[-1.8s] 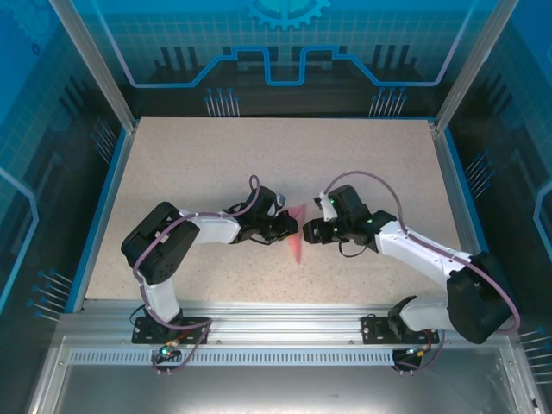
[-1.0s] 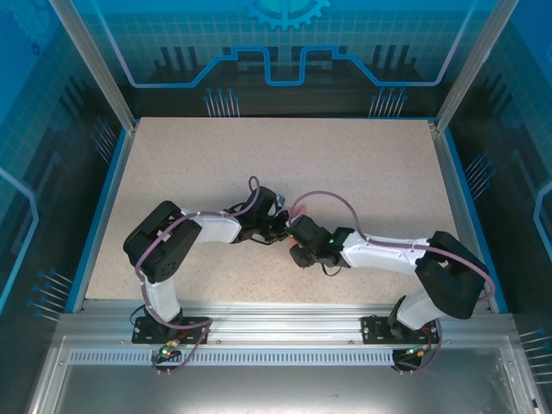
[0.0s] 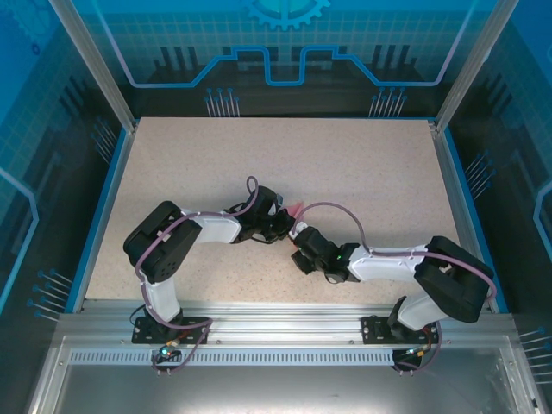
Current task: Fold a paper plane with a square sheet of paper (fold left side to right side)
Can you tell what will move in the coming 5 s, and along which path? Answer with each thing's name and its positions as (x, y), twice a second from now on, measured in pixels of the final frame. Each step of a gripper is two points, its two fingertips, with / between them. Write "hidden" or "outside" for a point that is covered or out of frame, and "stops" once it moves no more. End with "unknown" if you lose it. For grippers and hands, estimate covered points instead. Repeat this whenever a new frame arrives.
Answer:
pink folded paper: (295, 228) (294, 227) (294, 227) (295, 227) (296, 227) (297, 227) (301, 225) stops
robot's left gripper: (296, 230)/(297, 229) (295, 230)/(297, 229) (295, 230)/(296, 230) (295, 231)/(296, 230) (294, 231)/(296, 230) (294, 232)/(297, 229) (290, 225)/(304, 217) (287, 227)/(303, 218) (298, 244)/(313, 238) (303, 241)/(306, 240) (298, 243)/(299, 243)
robot's right gripper: (298, 254)/(306, 248) (301, 254)/(305, 251) (304, 257)/(308, 254) (306, 261)/(313, 256) (316, 240)/(331, 235) (316, 242)/(326, 241) (308, 245)/(322, 243) (311, 242)/(324, 241) (328, 234)/(338, 236) (323, 239)/(331, 242) (318, 236)/(326, 240)

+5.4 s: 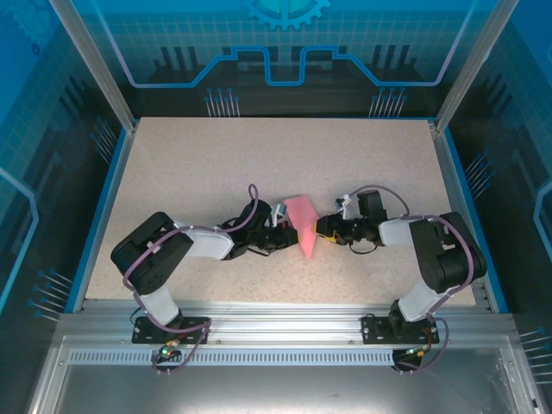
pink folded paper: (303, 223) (303, 226) (303, 230) (303, 234) (303, 231) (306, 228) stops
robot's left gripper: (299, 240)/(300, 239) (297, 241)/(302, 239) (288, 239)/(294, 237) (296, 246)/(300, 245) (297, 244)/(300, 243) (300, 239)/(303, 238) stops
robot's right gripper: (313, 230)/(320, 234) (314, 230)/(314, 230) (309, 234)/(309, 234) (310, 240)/(313, 240) (308, 251)/(311, 252) (312, 254)/(315, 254) (314, 260)/(316, 260) (312, 262)/(312, 262) (317, 243)/(327, 245) (316, 219)/(324, 222) (311, 210)/(317, 212)

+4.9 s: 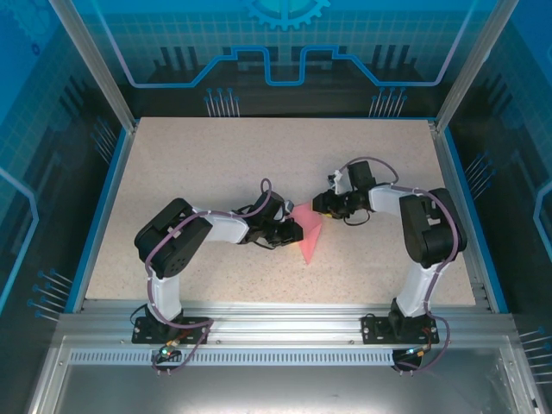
pink folded paper: (307, 229) (308, 231) (309, 237) (309, 239) (307, 241) (306, 241) (305, 239) (301, 237) (291, 233) stops
robot's left gripper: (299, 239)/(302, 238) (299, 239)/(303, 238) (284, 224)/(297, 226) (299, 253)/(314, 262) (304, 251)/(320, 261) (302, 251)/(310, 257) (304, 253)/(306, 254) (290, 249)/(293, 251) (280, 245)/(283, 246) (288, 248)/(290, 248) (292, 244)/(294, 244)
robot's right gripper: (311, 209)/(317, 212) (314, 215)/(314, 215) (318, 225)/(318, 225) (317, 227)/(317, 227) (318, 229)/(318, 229) (316, 227)/(316, 227) (313, 224)/(319, 226) (323, 214)/(334, 219) (320, 223)/(331, 228) (311, 225)/(321, 228) (303, 230)/(311, 233)

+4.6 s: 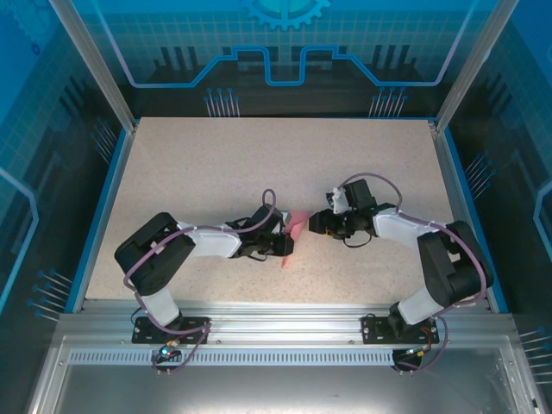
robot's left gripper: (289, 247)/(291, 248) (292, 244)/(294, 244) (292, 244)/(293, 244) (292, 244)/(294, 244) (292, 244)/(296, 243) (283, 237)/(291, 235) (279, 231)/(284, 228) (284, 229)/(290, 225) (287, 228)/(291, 226) (285, 230)/(290, 227) (285, 234)/(291, 231)
robot's right gripper: (308, 228)/(318, 231) (301, 227)/(309, 230) (293, 222)/(300, 225) stops

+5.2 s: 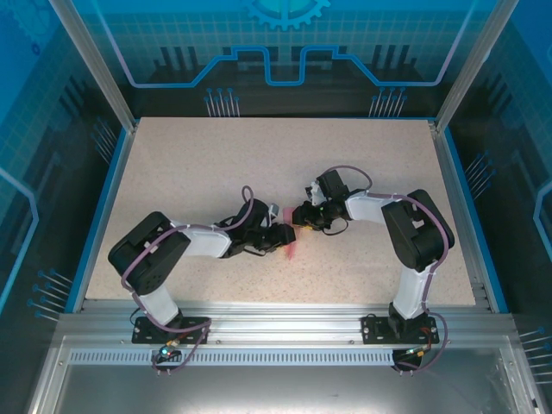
robot's left gripper: (288, 241)/(295, 238) (291, 244)/(295, 243) (292, 245)/(293, 244) (291, 245)/(292, 245) (290, 244)/(290, 243) (290, 243)/(290, 243) (290, 243)/(290, 243) (290, 243)/(290, 242) (285, 242)/(288, 239) (274, 231)/(278, 226) (281, 226)/(285, 222)
robot's right gripper: (292, 223)/(299, 225) (292, 222)/(299, 224) (298, 212)/(307, 215) (302, 220)/(311, 223) (294, 223)/(304, 225) stops

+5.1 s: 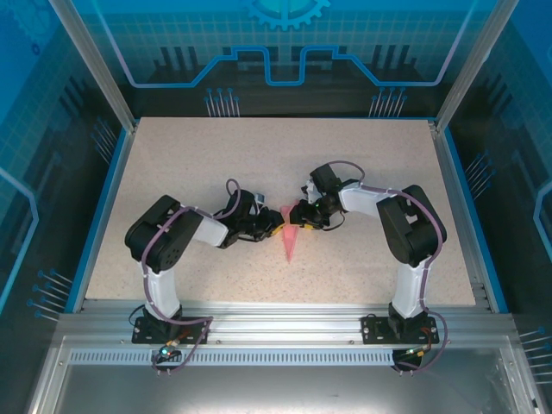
robot's left gripper: (283, 225)/(285, 222) (284, 225)/(285, 224) (284, 225)/(285, 224) (284, 225)/(284, 224) (284, 225)/(284, 224) (284, 225)/(284, 224) (284, 225)/(284, 224) (284, 225)/(284, 225) (284, 225)/(284, 224) (274, 223)/(279, 219) (292, 239)/(296, 237)
robot's right gripper: (291, 224)/(300, 227) (291, 224)/(301, 226) (288, 220)/(293, 222) (288, 223)/(294, 225) (289, 212)/(294, 214) (291, 215)/(297, 217) (296, 206)/(302, 208) (300, 197)/(306, 199) (290, 217)/(296, 218) stops

